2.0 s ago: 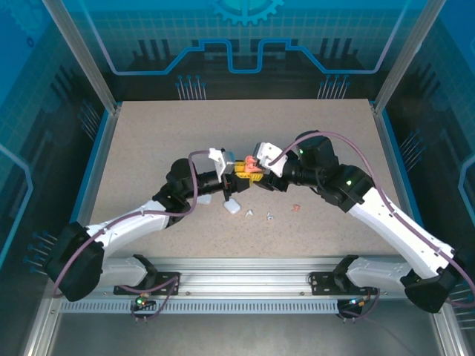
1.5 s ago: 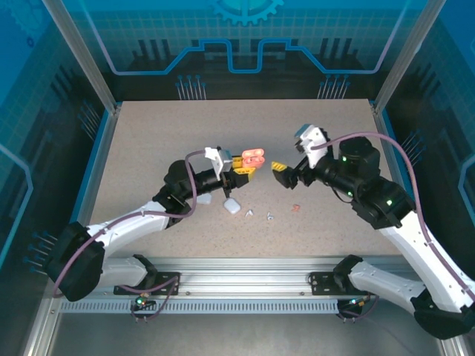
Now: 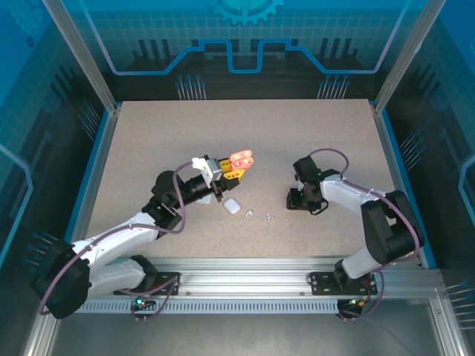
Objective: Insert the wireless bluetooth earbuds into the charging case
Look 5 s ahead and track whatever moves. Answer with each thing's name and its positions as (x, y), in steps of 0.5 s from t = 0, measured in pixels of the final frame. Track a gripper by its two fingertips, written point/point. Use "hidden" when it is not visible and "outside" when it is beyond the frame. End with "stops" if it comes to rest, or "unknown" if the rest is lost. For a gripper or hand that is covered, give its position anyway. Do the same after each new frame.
second pink earbud: (296, 208) (296, 208) (296, 208) (296, 208) (294, 208) (292, 208) (291, 208) (290, 208) (290, 208) (284, 206) (276, 204)
robot's right gripper: (291, 206)/(301, 207) (294, 206)/(301, 206) (295, 206)/(300, 207) (296, 204)/(300, 204) (295, 205)/(299, 205) (287, 207)/(296, 205) (281, 210)/(297, 211) (279, 211)/(294, 213) (276, 209)/(291, 210) (268, 203)/(284, 203) (265, 201)/(279, 200)

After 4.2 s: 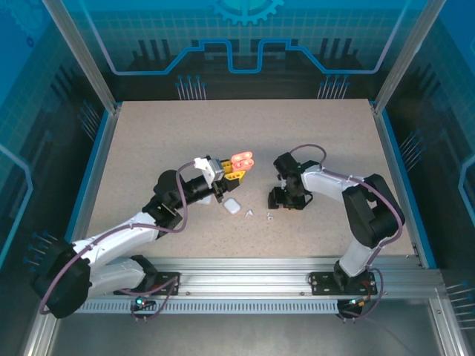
second pink earbud: (289, 208) (280, 205) (276, 204) (274, 204) (269, 203) (266, 204) (264, 205) (263, 205) (260, 206) (255, 207) (255, 208)
robot's right gripper: (273, 208)/(289, 209) (266, 203)/(281, 203) (269, 202)/(282, 201) (267, 204)/(280, 204) (258, 200)/(271, 199) (262, 201)/(274, 199) (259, 202)/(268, 201) (256, 205)/(264, 204) (254, 209)/(262, 207) (246, 207)/(254, 206) (249, 202)/(258, 200)

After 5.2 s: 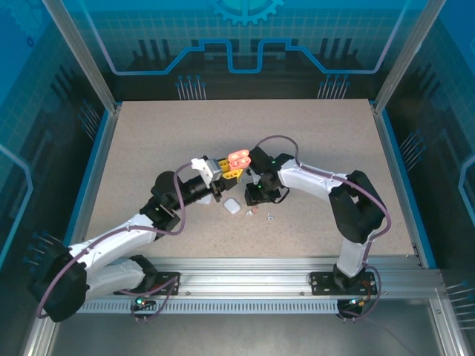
second pink earbud: (255, 208) (255, 208) (269, 205) (284, 203) (291, 202) (288, 203) (287, 203) (287, 203) (288, 203) (287, 204) (282, 207)
robot's right gripper: (251, 204)/(260, 202) (252, 209)/(258, 208) (255, 208)/(257, 208) (282, 199)/(285, 199) (294, 204)/(297, 203) (284, 202)/(290, 200) (281, 203)/(290, 201) (280, 206)/(289, 204) (279, 202)/(288, 200) stops

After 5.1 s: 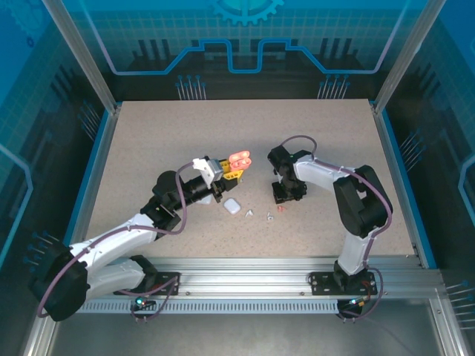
pink charging case: (240, 161) (240, 161) (240, 162) (240, 162) (240, 162) (240, 162) (240, 162) (242, 161) (245, 161) (248, 160) (251, 161)
robot's left gripper: (239, 165)/(242, 171) (239, 166)/(242, 171) (239, 166)/(242, 171) (239, 166)/(242, 171) (239, 166)/(242, 171) (239, 166)/(242, 171) (239, 166)/(242, 171) (239, 166)/(242, 171) (241, 167)/(244, 172) (245, 164)/(248, 169) (250, 167)/(252, 172)
robot's right gripper: (281, 202)/(290, 200) (276, 205)/(288, 202) (271, 210)/(283, 206) (270, 217)/(282, 214) (272, 213)/(283, 211) (273, 213)/(283, 211) (276, 213)/(282, 211) (277, 211)/(283, 210) (288, 184)/(293, 180) (280, 161)/(284, 154) (263, 161)/(264, 153)

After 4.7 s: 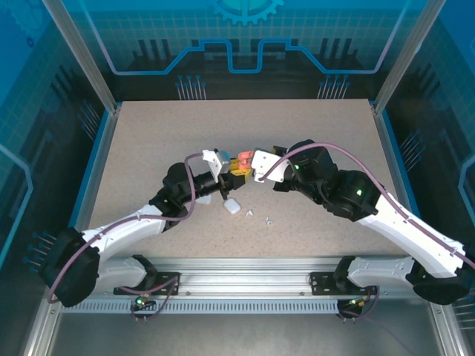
robot's right gripper: (270, 161)/(272, 153) (261, 161)/(262, 153) (260, 158)/(261, 151) (258, 157)/(260, 150) (258, 159)/(259, 152) (257, 164)/(258, 155) (253, 170)/(256, 153) (271, 159)/(285, 125) (261, 175)/(265, 149) (256, 176)/(258, 156) (264, 172)/(267, 154)

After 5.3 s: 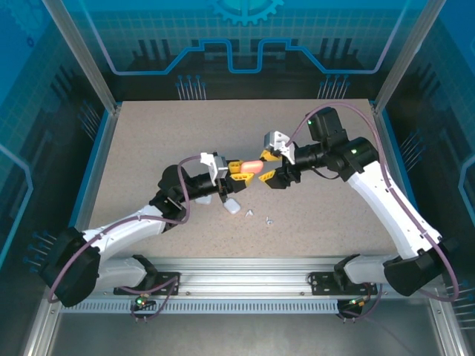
pink charging case: (252, 167) (252, 168) (257, 167) (269, 171) (271, 176) (271, 178) (272, 178) hidden hidden hidden hidden
robot's left gripper: (251, 169)/(253, 174) (251, 170)/(253, 175) (242, 157)/(254, 184) (224, 149)/(242, 177) (223, 151)/(242, 178) (222, 153)/(242, 178) (209, 146)/(231, 164) (167, 145)/(192, 148) (157, 149)/(181, 148) (157, 151)/(181, 150) (157, 153)/(181, 151)
robot's right gripper: (260, 179)/(261, 161) (257, 173)/(258, 166) (261, 170)/(262, 165) (271, 175)/(274, 174) (270, 178)/(273, 178) (271, 178)/(279, 179) (279, 171)/(294, 170) (243, 198)/(264, 186) (224, 212)/(242, 195) (226, 216)/(240, 203) (227, 216)/(239, 205)

